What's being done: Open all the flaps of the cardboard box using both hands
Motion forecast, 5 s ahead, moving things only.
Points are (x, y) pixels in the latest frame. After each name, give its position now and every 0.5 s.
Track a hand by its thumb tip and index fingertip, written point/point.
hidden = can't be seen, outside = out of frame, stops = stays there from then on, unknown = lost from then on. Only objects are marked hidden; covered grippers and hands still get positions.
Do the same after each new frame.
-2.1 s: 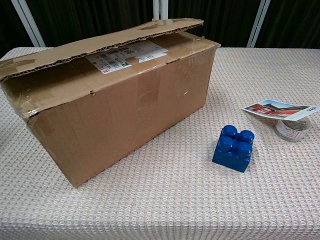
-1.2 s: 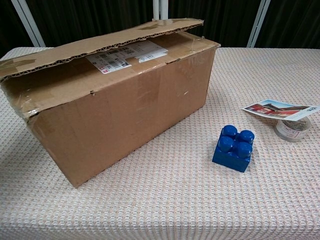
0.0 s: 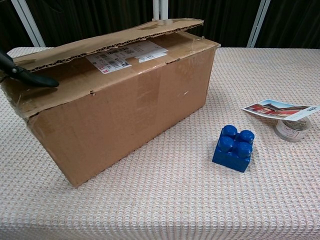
brown cardboard box: (111, 95) (109, 88) (109, 87) (109, 88) (111, 96) (111, 96) (111, 96) (111, 96) (111, 95) (111, 90) (110, 86)
left robot hand: (58, 83)/(59, 10) (34, 26)/(33, 0) outside outside outside outside outside outside outside outside outside
right robot hand: outside outside outside outside outside outside outside (113, 19)/(93, 24) (109, 21)/(94, 36) (106, 6)/(93, 20) outside

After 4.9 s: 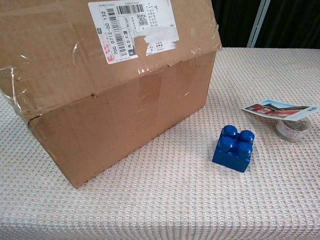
brown cardboard box: (110, 86) (112, 85) (122, 114) (122, 114) (122, 114) (122, 114) (127, 108) (129, 104) (130, 104) (130, 105) (128, 108)
right robot hand: outside outside outside (176, 4)/(121, 14) (134, 47)/(105, 57) (131, 53)/(107, 67) (138, 34)/(109, 40) (169, 2)/(149, 5) outside outside outside

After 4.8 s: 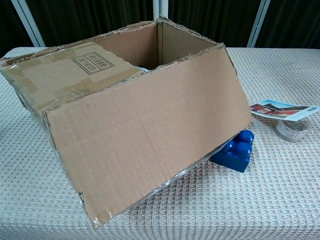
brown cardboard box: (128, 108) (128, 108) (128, 108) (128, 108) (128, 108) (126, 108) (123, 107) (123, 107) (124, 109) (122, 112) (120, 114)
left robot hand: outside outside (98, 25)/(121, 14) (121, 23)/(135, 48) (113, 34)/(119, 56) (104, 22)/(111, 45) outside outside outside outside outside

